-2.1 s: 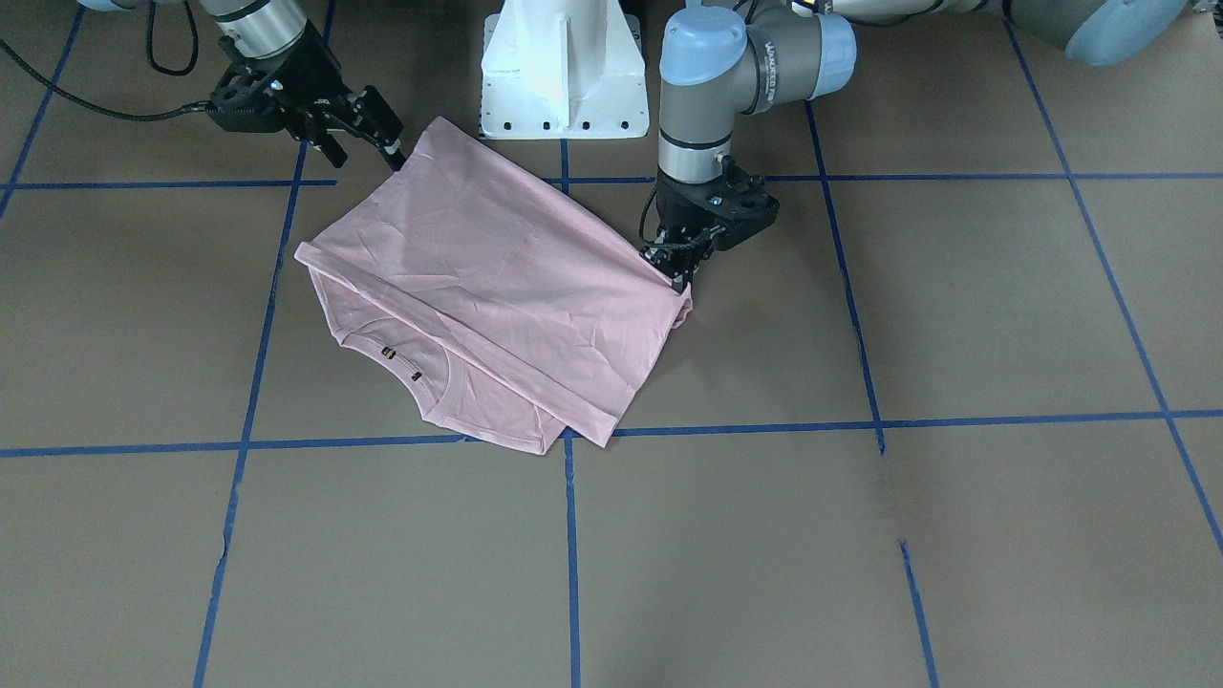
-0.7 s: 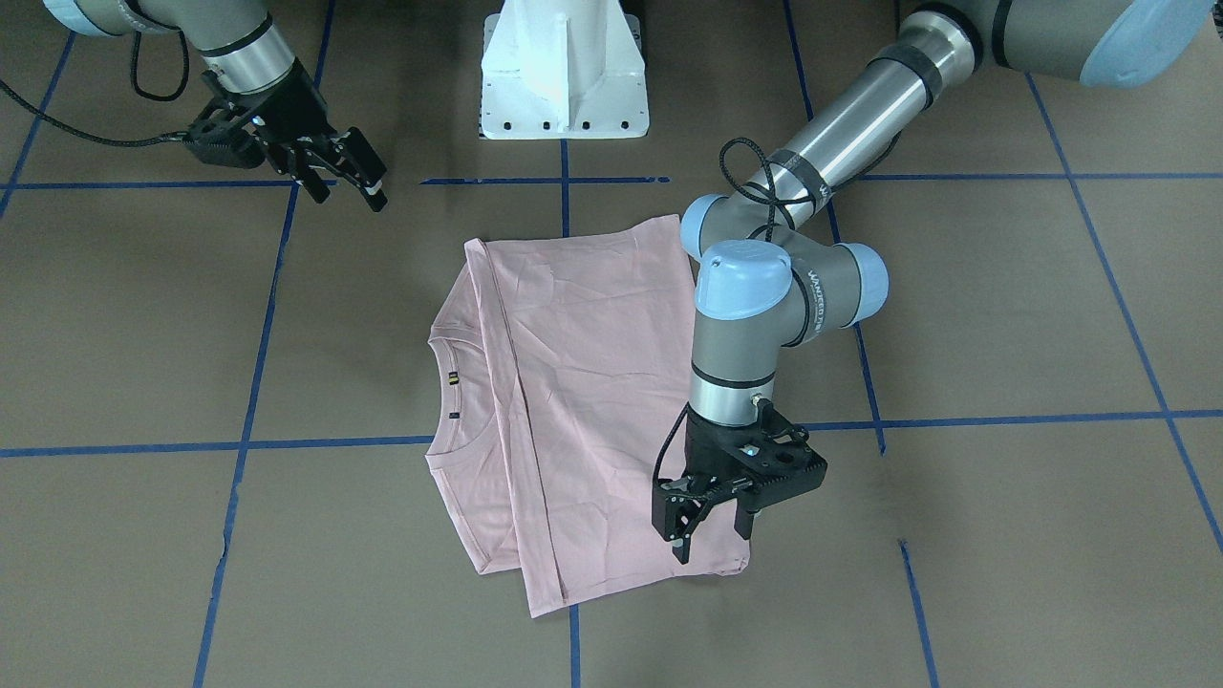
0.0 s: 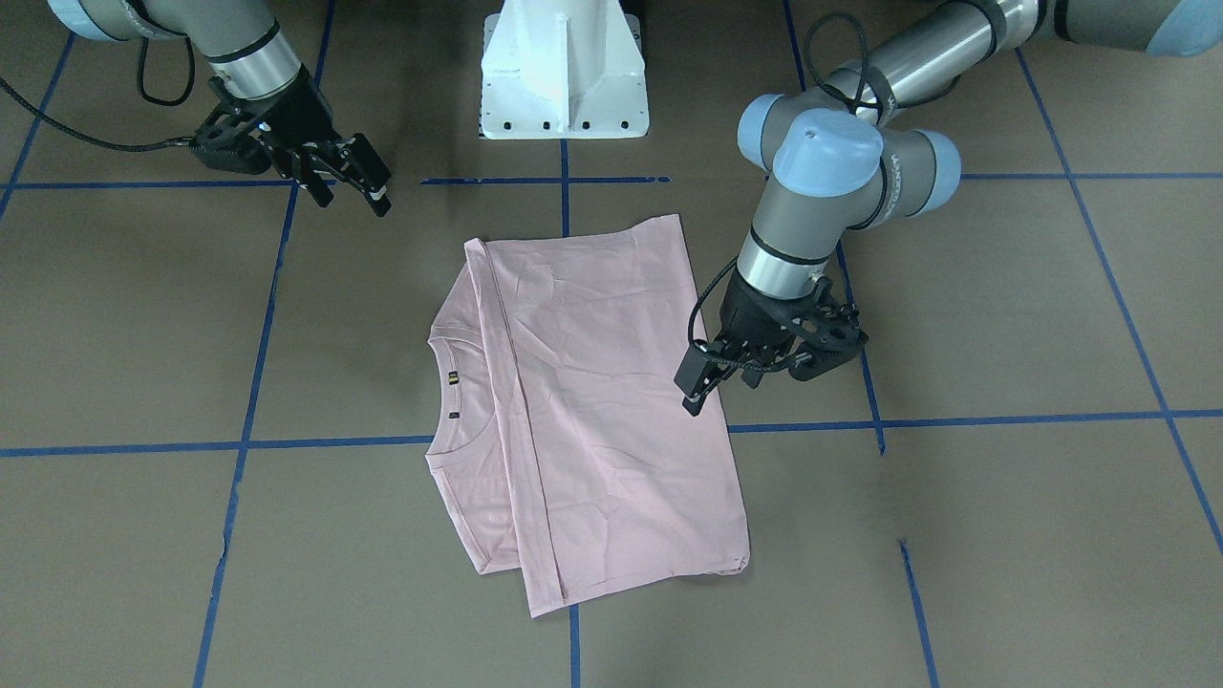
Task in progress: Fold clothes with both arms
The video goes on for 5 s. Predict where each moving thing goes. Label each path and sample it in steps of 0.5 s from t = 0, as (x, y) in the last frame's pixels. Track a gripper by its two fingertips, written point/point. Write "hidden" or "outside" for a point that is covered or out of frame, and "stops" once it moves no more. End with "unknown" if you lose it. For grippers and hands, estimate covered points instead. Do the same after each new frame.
robot's left gripper: (746, 387)/(691, 411) (720, 269)/(679, 300) (689, 218)/(654, 252) (685, 212)/(652, 245) (684, 213)/(654, 244) (682, 215)/(655, 243) (665, 229)/(665, 230) (663, 220)/(663, 220) stops
robot's right gripper: (384, 213)/(331, 204) (388, 212)/(334, 205) (388, 214)/(334, 206) (386, 216)/(332, 208) (386, 216)/(332, 208) (385, 217)/(331, 209) (383, 218)/(329, 210) (405, 232)/(351, 222) (470, 256)/(414, 239) (489, 266)/(435, 247) (493, 275)/(439, 255)

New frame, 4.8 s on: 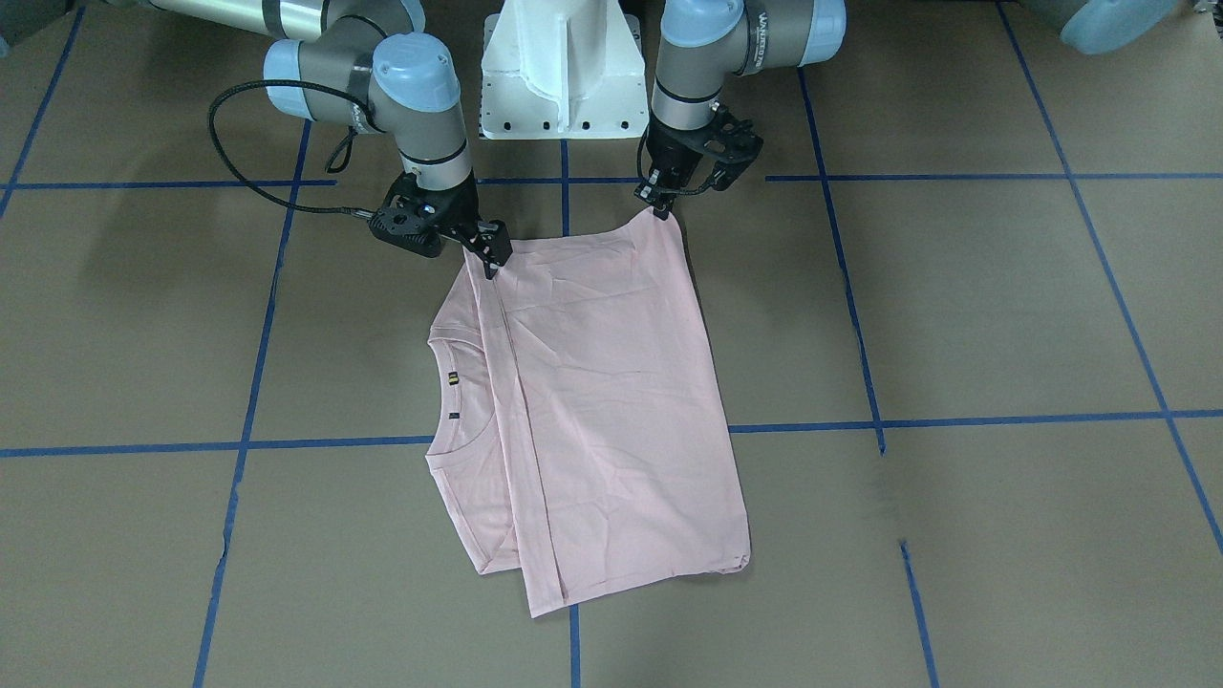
pink T-shirt: (589, 411) (588, 409) (587, 407) (587, 405) (586, 403) (584, 397) (581, 341) (579, 297) (579, 313) (580, 333) (582, 369)
robot's left gripper: (661, 217)/(661, 217) (661, 216)/(661, 216) (662, 215)/(661, 216) (662, 215)/(662, 215) (661, 214)/(661, 215) (661, 209)/(661, 210) (660, 161)/(660, 162) (659, 118)/(658, 119) (673, 159)/(672, 159) (672, 213)/(671, 214) (701, 330)/(700, 331)
robot's right gripper: (491, 273)/(437, 253) (494, 276)/(443, 257) (490, 276)/(450, 261) (477, 274)/(462, 269) (469, 274)/(467, 273) (474, 260)/(471, 259) (485, 198)/(482, 198) (497, 157)/(494, 157) (489, 191)/(486, 190) (501, 235)/(499, 234) (512, 346)/(509, 345)

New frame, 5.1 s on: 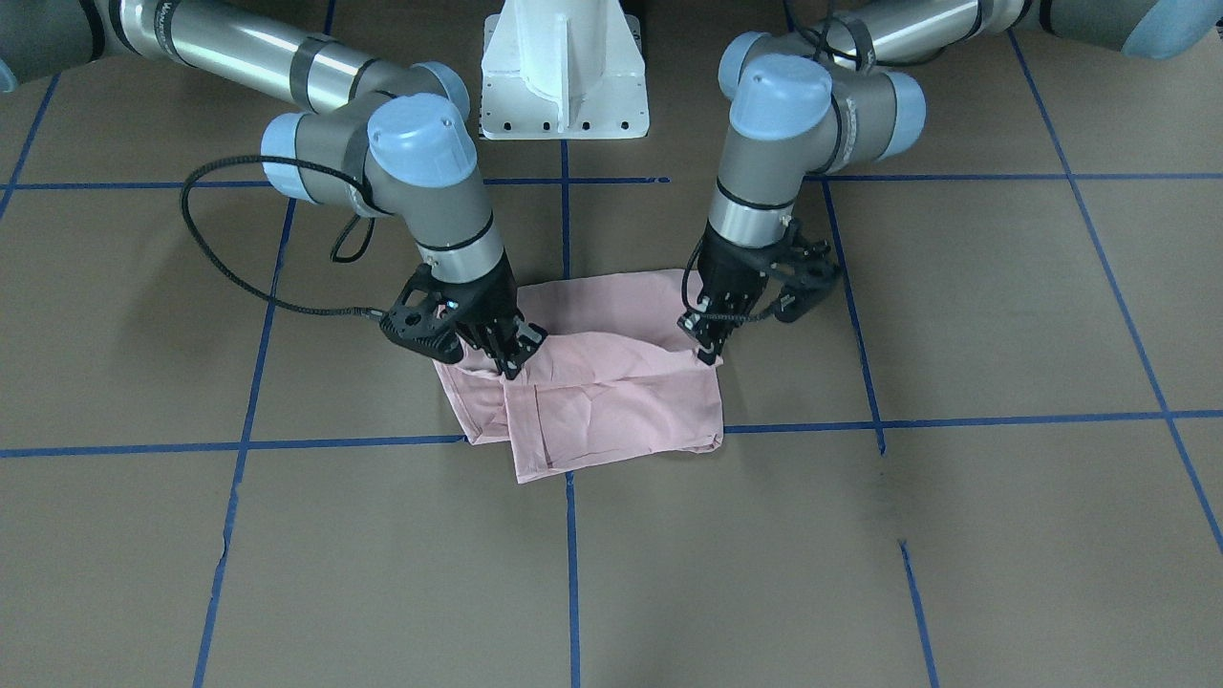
pink T-shirt: (583, 375) (565, 427) stops
robot's left gripper: (707, 355)/(706, 356) (800, 477)/(773, 496) (835, 473)/(782, 507) (977, 470)/(915, 494) (1189, 430)/(1109, 432) outside outside outside outside stops
robot's right gripper: (513, 367)/(510, 366) (465, 505)/(447, 495) (417, 564)/(360, 528) (194, 619)/(113, 585) outside outside outside outside outside outside outside

